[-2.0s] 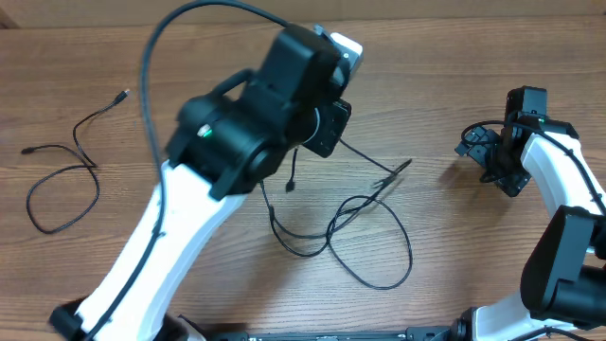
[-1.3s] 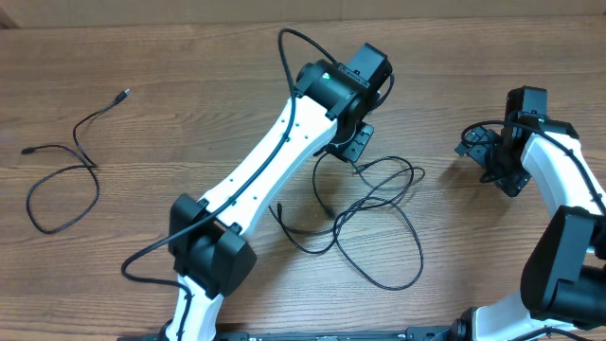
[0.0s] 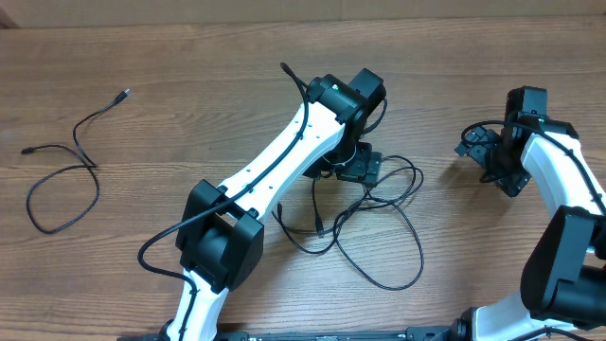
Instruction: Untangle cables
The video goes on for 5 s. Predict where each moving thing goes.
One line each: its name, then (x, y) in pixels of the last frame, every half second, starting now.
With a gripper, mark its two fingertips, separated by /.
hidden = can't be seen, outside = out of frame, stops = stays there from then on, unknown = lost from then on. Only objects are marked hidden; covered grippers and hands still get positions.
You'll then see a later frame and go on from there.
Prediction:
black cable with large USB plug: (346, 206) (346, 206) (343, 204) (350, 206) (352, 185) (339, 176) (333, 180) stops
black cable with slim silver plug: (363, 225) (363, 225) (363, 225) (371, 230) (373, 199) (355, 177) stops
robot's left gripper: (324, 179)/(364, 184) (320, 208)/(343, 209) (323, 238)/(340, 238) (342, 245)/(342, 245) (344, 193)/(345, 193) (334, 121)/(335, 122) (314, 136)/(320, 139) (306, 160)/(329, 165) (308, 178)/(328, 175) (306, 187)/(327, 177) (306, 191)/(322, 179)
robot's right gripper: (464, 154)/(499, 183) (464, 154)/(499, 183) (464, 154)/(499, 183) (464, 154)/(499, 183) (464, 154)/(499, 183) (464, 154)/(499, 183) (457, 152)/(491, 181) (437, 152)/(465, 184) stops

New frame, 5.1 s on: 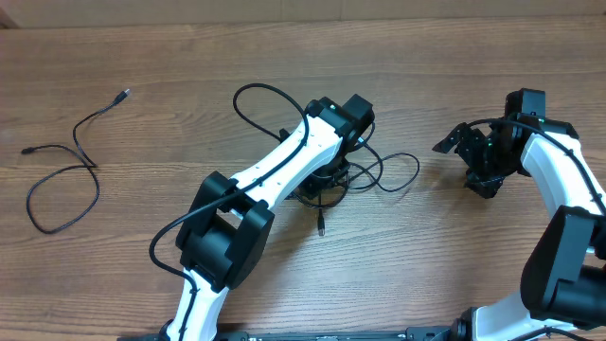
black cable with large USB plug: (331, 181) (331, 181) (331, 181) (331, 181) (331, 181) (331, 181) (333, 181) (332, 179) (326, 175) (315, 161) (301, 130)
black cable with slim silver plug: (356, 182) (356, 183) (356, 183) (356, 183) (356, 183) (356, 183) (357, 183) (356, 185) (345, 190) (327, 182) (307, 170)
robot's left gripper: (305, 193)/(320, 182) (311, 188)/(311, 188) (311, 189)/(312, 188) (306, 192)/(316, 183) (308, 193)/(318, 184) (310, 191)/(318, 184) (313, 191)/(320, 185) (312, 191)/(318, 186) (302, 192)/(302, 192) (316, 123)/(316, 123) (298, 74)/(298, 74)

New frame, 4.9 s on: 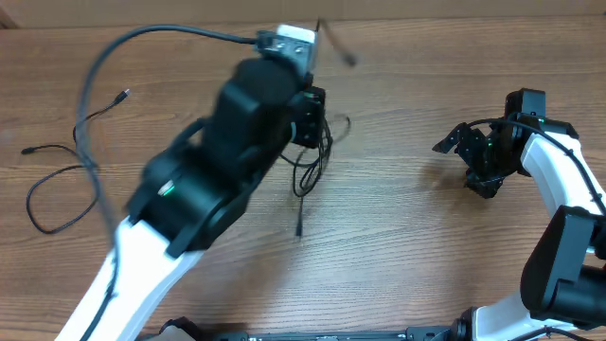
black cable with large USB plug: (308, 128) (276, 137) (273, 135) (271, 138) (252, 137) (234, 134) (239, 133) (248, 133) (253, 127) (252, 112) (250, 129)
black cable with slim silver plug: (312, 166) (286, 189) (279, 189) (278, 192) (270, 188) (263, 184) (264, 184) (265, 184) (288, 179) (343, 165) (389, 168)
robot's left gripper: (307, 78)/(307, 78) (268, 80)/(268, 80) (270, 79)/(271, 79) (274, 80)/(274, 80) (261, 75)/(261, 75) (195, 56)/(195, 56) (225, 59)/(225, 59) (239, 61)/(240, 61) (223, 55)/(224, 55) (164, 46)/(165, 46) (98, 68)/(98, 68)
robot's right gripper: (436, 151)/(465, 182) (391, 153)/(411, 173) (337, 156)/(354, 168) (312, 164)/(333, 184) (319, 182)/(319, 182) (353, 174)/(367, 188) (314, 161)/(332, 185) (294, 174)/(305, 190) (339, 195)/(339, 195) (422, 197)/(422, 197) (489, 204)/(489, 204)

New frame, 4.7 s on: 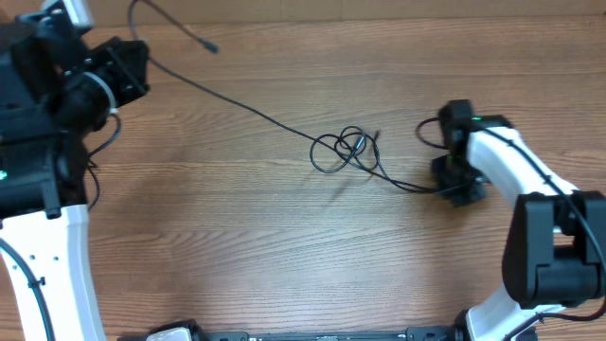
black cable with large USB plug: (251, 106) (249, 144) (265, 169) (293, 171) (301, 173) (307, 174) (312, 177) (312, 178) stops
black cable with slim silver plug: (365, 159) (405, 174) (429, 183) stops
robot's left gripper: (138, 50)/(138, 50) (92, 83)/(92, 83) (175, 105)/(175, 105) (274, 138)/(274, 138) (305, 164)/(314, 168) (294, 164)/(312, 175) (299, 176)/(314, 186) (306, 186)/(306, 186) (298, 174)/(320, 191) (303, 184)/(320, 203) (302, 185)/(321, 204)
robot's right gripper: (453, 198)/(453, 198) (503, 207)/(503, 207) (484, 191)/(485, 193) (483, 190)/(483, 191) (483, 189)/(484, 191) (482, 188)/(484, 192) stops

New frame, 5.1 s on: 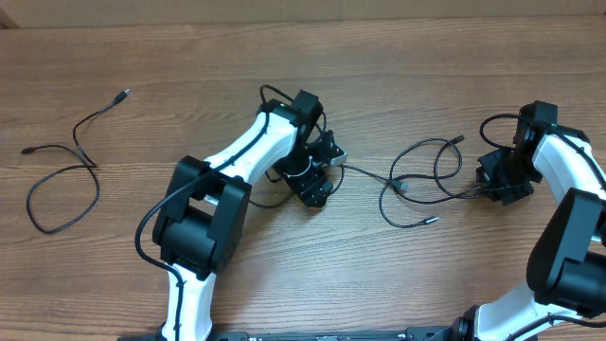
black cable with large USB plug: (317, 178) (312, 178) (298, 156) (204, 118) (130, 136) (85, 152) (83, 166) (80, 156) (72, 153) stops
black cable with slim silver plug: (429, 183) (429, 183) (429, 183) (429, 183) (406, 182) (386, 182) (371, 184) (371, 184) (366, 184) stops
robot's left gripper: (302, 185)/(322, 205) (307, 190)/(309, 192) (294, 155)/(294, 155) (214, 74)/(214, 74) (109, 90)/(110, 89) (88, 145)/(89, 144) (91, 157)/(118, 127) (56, 89)/(80, 68) (65, 125)/(85, 107) (165, 100)/(177, 93) (248, 112)/(275, 112)
robot's right gripper: (480, 184)/(486, 194) (480, 184)/(487, 195) (482, 188)/(484, 191) (480, 191)/(480, 191) (458, 184)/(458, 184) (413, 175)/(413, 175) (407, 173)/(407, 174) (403, 172)/(403, 172) (402, 172)/(402, 172) (360, 150)/(381, 167) (378, 149)/(413, 171)

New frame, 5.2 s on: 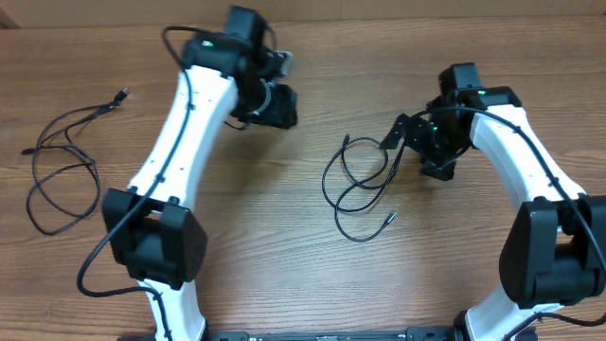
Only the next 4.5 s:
black cable with slim silver plug: (362, 186) (362, 187) (362, 188) (361, 190) (360, 192) (355, 194) (351, 193) (348, 192) (346, 193) (342, 194)
robot's left gripper: (274, 120)/(297, 123) (322, 149)/(341, 158) (349, 176)/(363, 192) (357, 179)/(370, 198) (357, 178)/(369, 196) (356, 186)/(356, 186) (345, 170)/(347, 172) (334, 179)/(355, 199) (330, 176)/(359, 204) (338, 188)/(350, 201)
robot's right gripper: (387, 148)/(422, 171) (453, 147)/(485, 180) (460, 130)/(490, 163) stops

